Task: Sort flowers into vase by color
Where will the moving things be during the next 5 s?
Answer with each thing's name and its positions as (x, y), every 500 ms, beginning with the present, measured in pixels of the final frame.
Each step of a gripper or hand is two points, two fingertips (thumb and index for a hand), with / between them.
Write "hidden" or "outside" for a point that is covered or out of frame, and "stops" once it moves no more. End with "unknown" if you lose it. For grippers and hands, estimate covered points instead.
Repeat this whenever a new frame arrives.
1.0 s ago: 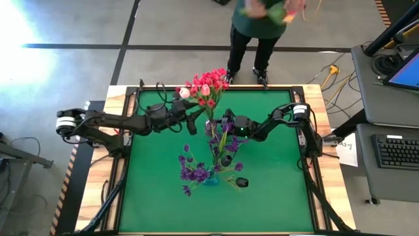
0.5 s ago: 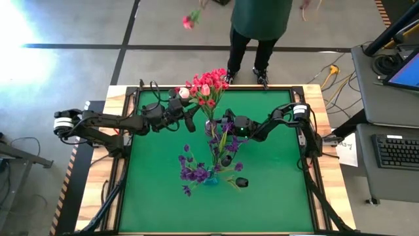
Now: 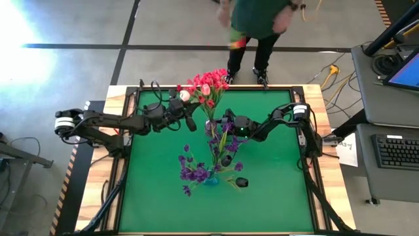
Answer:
pale pink tulip: (192, 100) (192, 102) (192, 103) (196, 101) (200, 99) (191, 99) stops
bunch of red and yellow tulips: (237, 37) (258, 27) (279, 18) (279, 18) (280, 18) (280, 18) (280, 18) (280, 18) (280, 19) (288, 23) (302, 17)
hand on the left: (228, 21)/(224, 26) (244, 19)/(240, 24) (260, 18)/(257, 22) (260, 17)/(257, 21) (261, 17)/(258, 21) (261, 17)/(258, 21) (261, 17)/(258, 21) (261, 17)/(258, 21) (260, 18)/(258, 22) (266, 10)/(262, 15) (293, 8)/(290, 13)
hand on the right: (275, 27)/(278, 33) (273, 22)/(276, 28) (270, 18)/(274, 22) (271, 19)/(275, 25) (272, 20)/(276, 27) (272, 20)/(276, 26) (272, 19)/(276, 25) (272, 19)/(276, 25) (271, 19)/(275, 25) (281, 23)/(285, 30) (299, 7)/(301, 12)
robot's left gripper: (201, 101)/(202, 101) (203, 103)/(203, 103) (204, 103)/(204, 103) (204, 103)/(204, 104) (202, 103)/(206, 110) (199, 108)/(203, 115) (192, 111)/(196, 119) (184, 117)/(187, 125) (173, 123)/(175, 131) (163, 131)/(163, 135) (164, 137)/(164, 137)
robot's right gripper: (208, 131)/(211, 122) (208, 131)/(211, 122) (208, 131)/(211, 122) (208, 131)/(211, 122) (208, 133)/(211, 121) (209, 134)/(212, 122) (212, 132)/(216, 121) (217, 134)/(221, 123) (236, 135)/(239, 122) (251, 133)/(252, 119) (254, 132)/(256, 118)

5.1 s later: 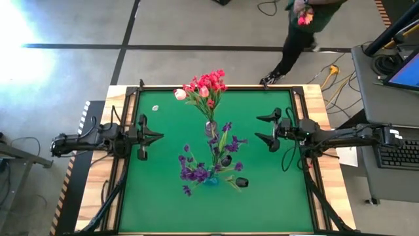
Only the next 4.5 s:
bunch of red and yellow tulips: (305, 16) hidden hidden hidden (261, 11) (238, 13) (238, 4) hidden (143, 23) (170, 23)
hand on the left: (299, 9)/(297, 13) outside outside outside outside outside outside outside (147, 4)/(143, 7) (141, 24)/(138, 29)
hand on the right: (302, 3)/(304, 8) outside outside outside (273, 9)/(276, 15) outside outside outside (148, 6)/(147, 10) (160, 24)/(164, 29)
robot's right gripper: (255, 132)/(257, 117) (261, 133)/(262, 117) (273, 136)/(273, 118) (276, 141)/(272, 124) (272, 143)/(269, 126) stops

